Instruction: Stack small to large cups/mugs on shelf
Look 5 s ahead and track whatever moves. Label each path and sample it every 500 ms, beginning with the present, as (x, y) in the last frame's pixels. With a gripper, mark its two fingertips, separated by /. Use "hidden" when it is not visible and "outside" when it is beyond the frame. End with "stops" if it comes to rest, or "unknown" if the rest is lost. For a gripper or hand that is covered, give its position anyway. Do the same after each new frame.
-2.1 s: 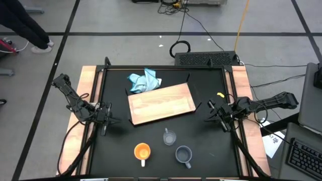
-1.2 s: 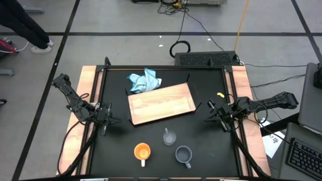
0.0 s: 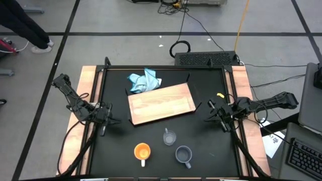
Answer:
left gripper: (121, 122)/(122, 121) (120, 126)/(120, 125) (119, 128)/(119, 127) (119, 128)/(119, 127) (119, 127)/(119, 126) (118, 126)/(119, 125) (118, 126)/(119, 125) (118, 126)/(119, 124) (119, 126)/(119, 125) (120, 128)/(121, 127) (125, 131)/(126, 130)

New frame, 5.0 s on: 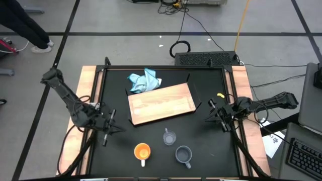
left gripper: (125, 131)/(126, 130) (137, 139)/(137, 138) (142, 136)/(143, 135) (145, 136)/(145, 135) (143, 139)/(144, 138) (141, 140)/(143, 138) (138, 143)/(143, 141) (135, 147)/(143, 143) (135, 149)/(143, 146) (135, 150)/(143, 150) (134, 150)/(143, 152)

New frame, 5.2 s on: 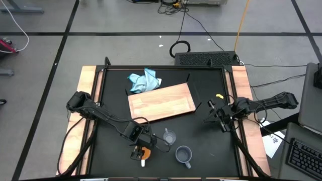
white mug with orange interior: (142, 152) (142, 152) (142, 152) (142, 152) (142, 151) (142, 150) (145, 143) (144, 135) (142, 125) (140, 120) (141, 111)
left gripper: (134, 149)/(143, 152) (133, 149)/(142, 151) (133, 150)/(142, 151) (134, 151)/(138, 151) (134, 150)/(137, 151) (135, 149)/(137, 149) (137, 142)/(139, 143) (136, 134)/(138, 134) (133, 124)/(135, 124) (131, 118)/(134, 119) (132, 111)/(135, 111)

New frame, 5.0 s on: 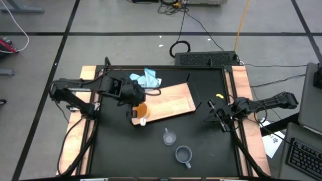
white mug with orange interior: (141, 111) (139, 104) (141, 102) (144, 101) (143, 102) (140, 102) (139, 103) stops
left gripper: (132, 111)/(135, 111) (130, 104)/(133, 104) (133, 102)/(135, 102) (135, 101)/(138, 101) (135, 102)/(137, 102) (131, 102)/(134, 102) (131, 104)/(133, 103) stops

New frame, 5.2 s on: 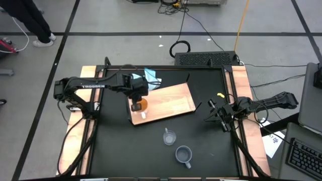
left gripper: (132, 106)/(134, 106) (132, 106)/(135, 105) (133, 106)/(136, 105) (133, 106)/(138, 105) (132, 105)/(140, 104) (129, 104)/(137, 102) (124, 103)/(130, 100) (124, 105)/(126, 102) (126, 110)/(126, 108) (128, 113)/(128, 112) (121, 110)/(121, 109)

